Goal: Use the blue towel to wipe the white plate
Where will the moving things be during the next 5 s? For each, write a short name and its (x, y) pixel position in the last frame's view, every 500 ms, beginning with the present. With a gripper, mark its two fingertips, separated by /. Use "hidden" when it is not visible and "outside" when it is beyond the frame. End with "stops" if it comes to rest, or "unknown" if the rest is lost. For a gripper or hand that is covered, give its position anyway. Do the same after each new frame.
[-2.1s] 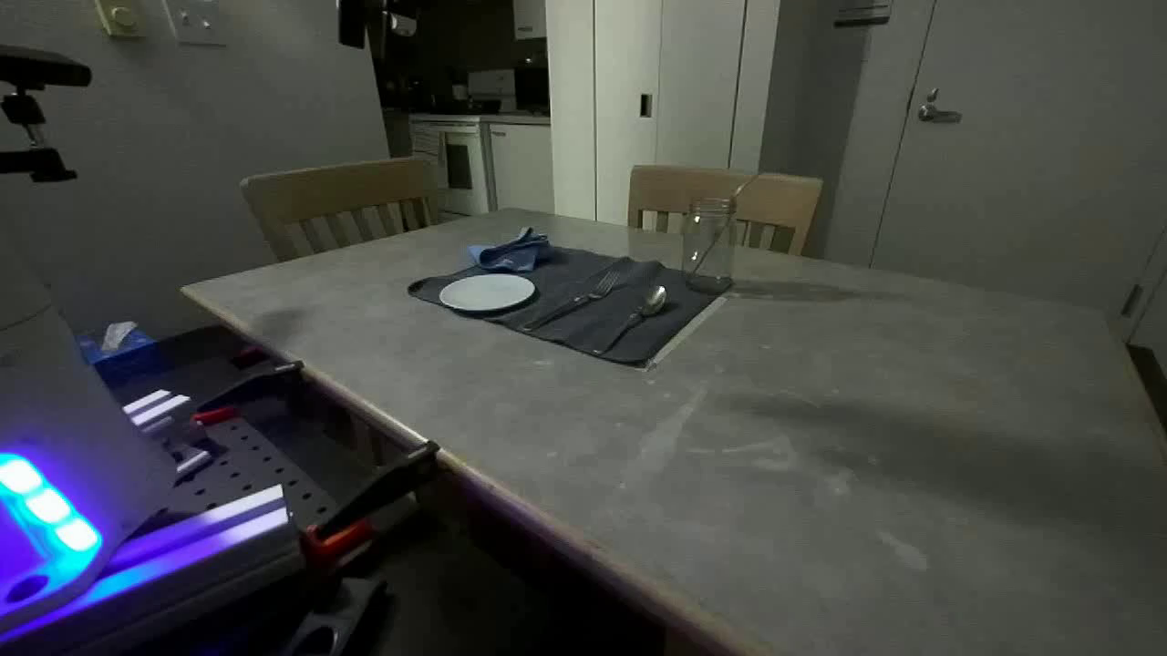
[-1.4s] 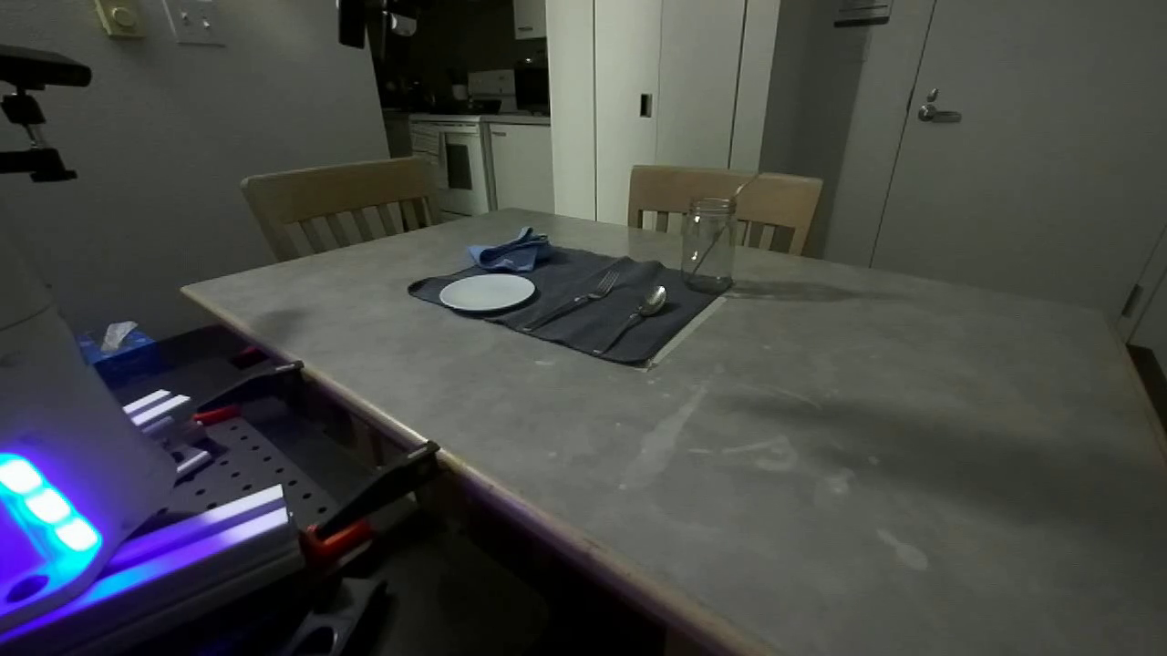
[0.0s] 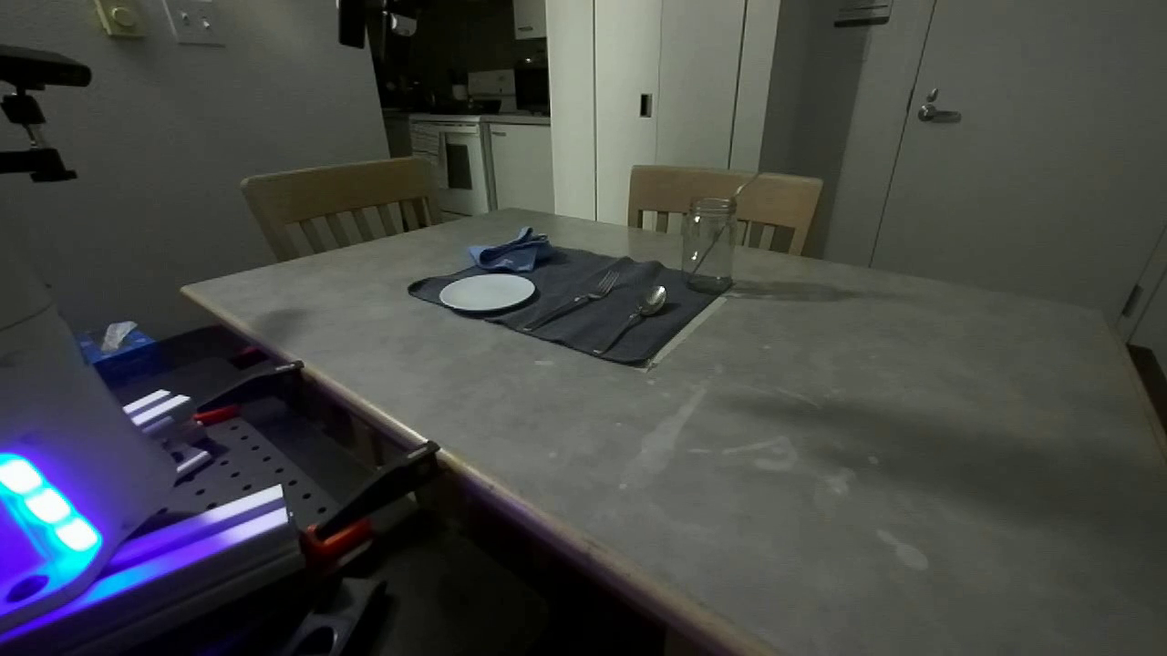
gripper: (400, 64)/(356, 46) (400, 64)/(356, 46) (401, 61)/(356, 45) (414, 55)/(367, 42) (447, 70)/(396, 60) (476, 89)/(418, 78) (492, 116)/(427, 99) (493, 116)/(428, 100) (514, 128)/(453, 117) (521, 150)/(465, 140) (536, 159)/(480, 146)

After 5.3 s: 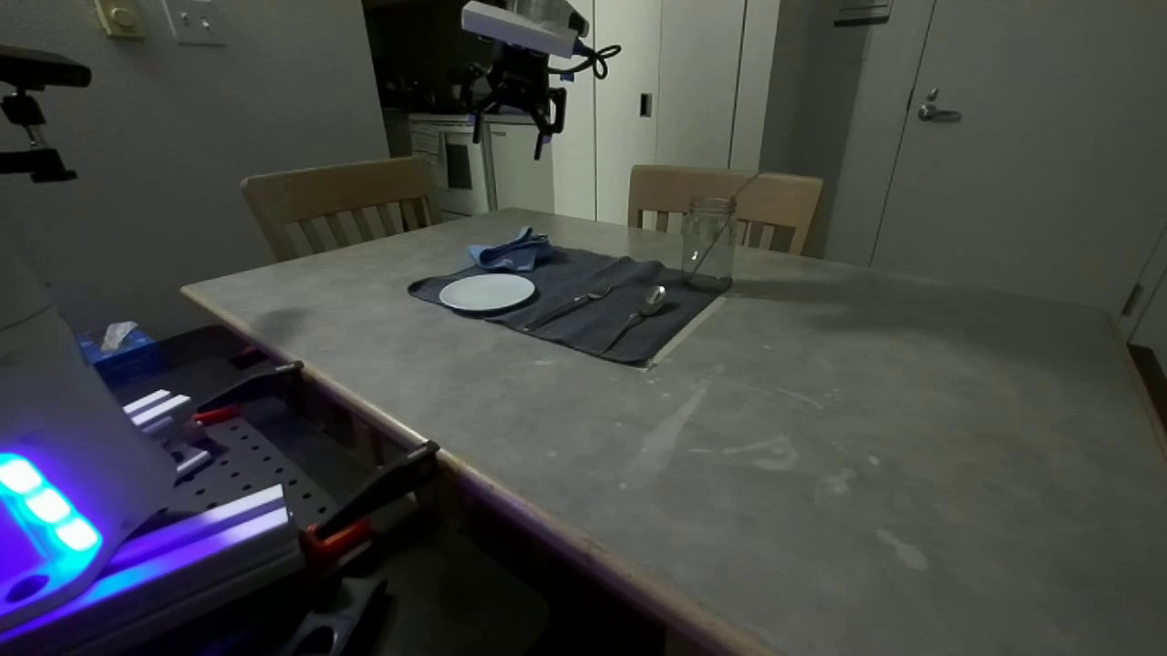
blue towel: (511, 251) (511, 251) (511, 251) (511, 251) (511, 252) (511, 255) (510, 254) (509, 253) (507, 249) (498, 242) (479, 236)
gripper: (536, 158)/(481, 144) (525, 178)/(472, 164) (534, 206)/(484, 193) (530, 235)/(482, 220) (525, 236)/(477, 221) (507, 262)/(461, 245) (511, 261)/(468, 246) (505, 258)/(485, 253) (488, 254)/(487, 254) (473, 233)/(472, 233) (453, 218)/(452, 218)

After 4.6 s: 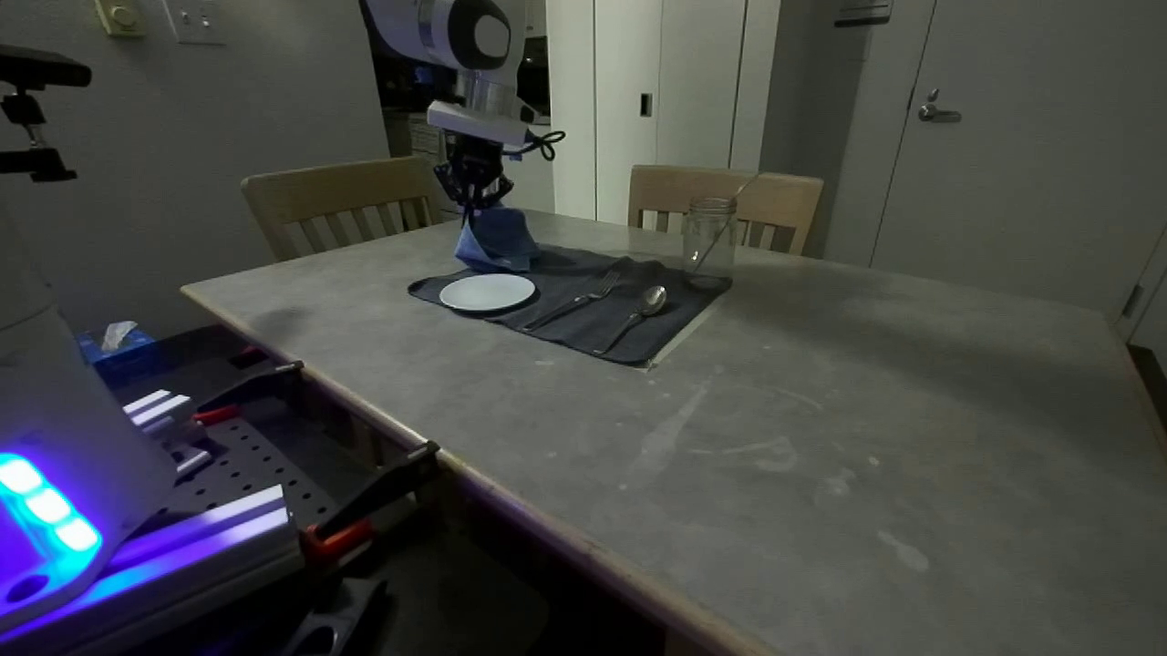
blue towel: (496, 241) (475, 234) (458, 224) (461, 216) (470, 223) (484, 251) (490, 272) (491, 277) (494, 279) (489, 278) (483, 283)
gripper: (469, 228)/(468, 228) (449, 217)/(447, 216) (432, 194)/(430, 194) (427, 170)/(426, 170) (451, 174)/(449, 174) (471, 224)/(470, 224) (493, 258)/(491, 258) (498, 270)/(497, 270) (507, 274)/(505, 274) (486, 272)/(485, 271) (482, 283)/(480, 283)

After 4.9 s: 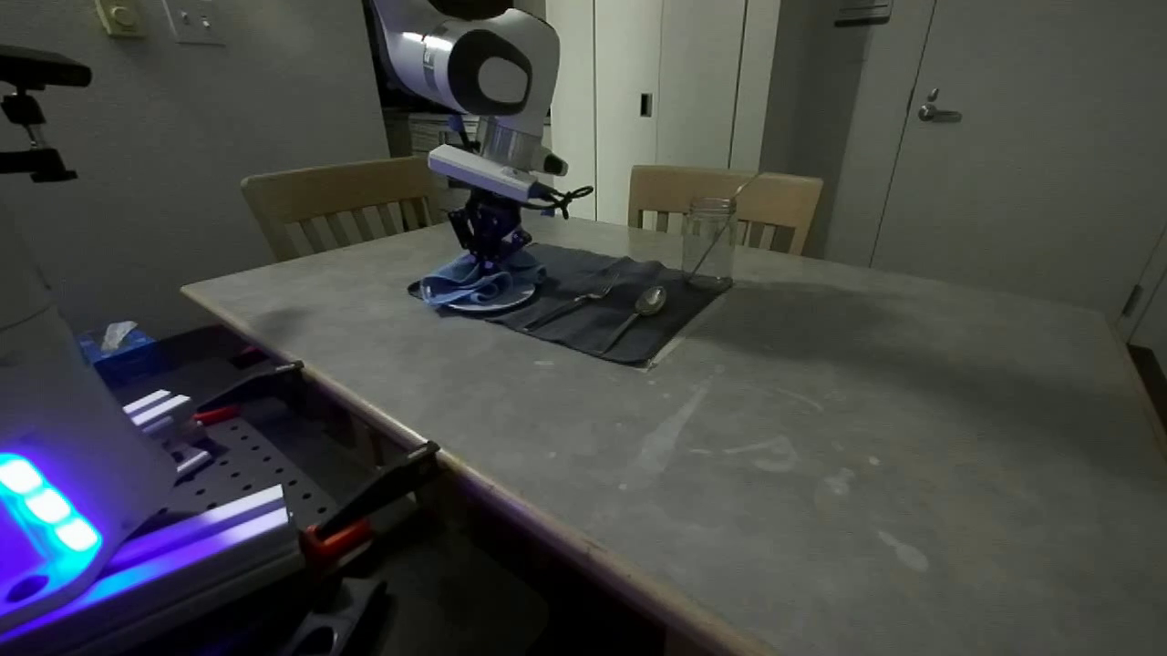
blue towel: (483, 281) (483, 289) (500, 284) (504, 278) (481, 281) (477, 289) (486, 292) (474, 288) (457, 292) (472, 294) (495, 284)
gripper: (480, 279)/(479, 279) (491, 291)/(490, 290) (519, 281)/(518, 281) (517, 270)/(516, 270) (496, 279)/(494, 278) (484, 291)/(483, 290) (512, 287)/(511, 286) (497, 276)/(496, 275) (466, 285)/(465, 284) (494, 293)/(493, 292) (511, 282)/(510, 281)

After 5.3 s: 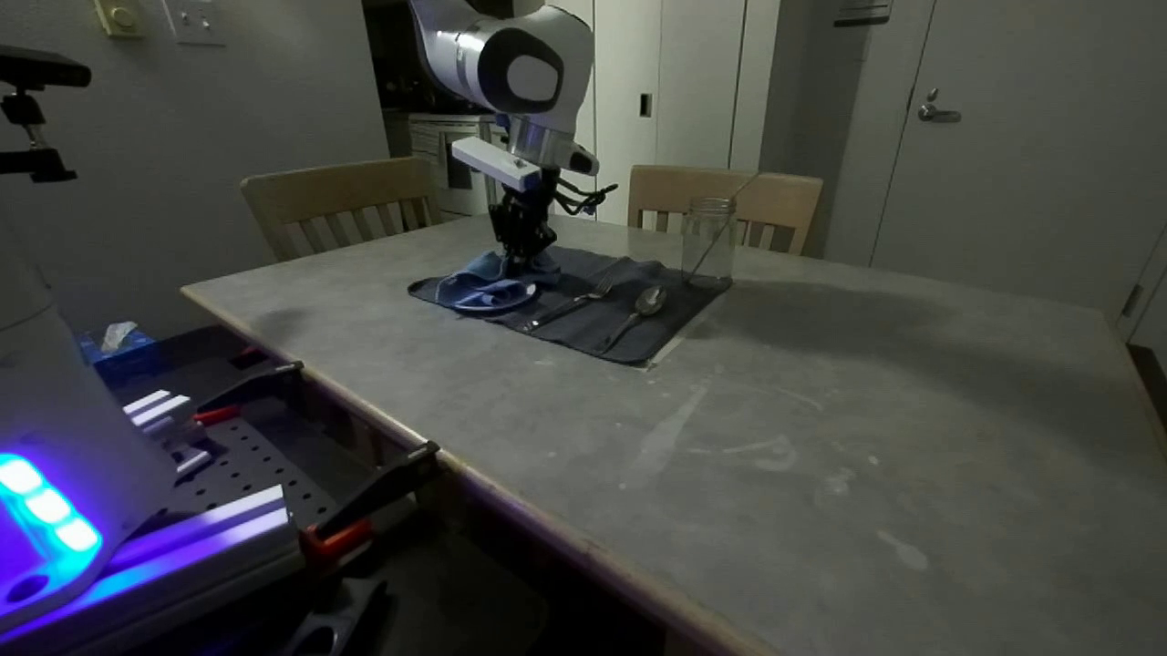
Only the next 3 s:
blue towel: (496, 281) (526, 251) (538, 217) (529, 220) (530, 243) (527, 248) (523, 250)
gripper: (511, 274)/(510, 274) (530, 228)/(529, 228) (526, 188)/(525, 188) (517, 198)/(516, 198) (525, 241)/(523, 241) (524, 265)/(514, 261) (513, 241)/(478, 228)

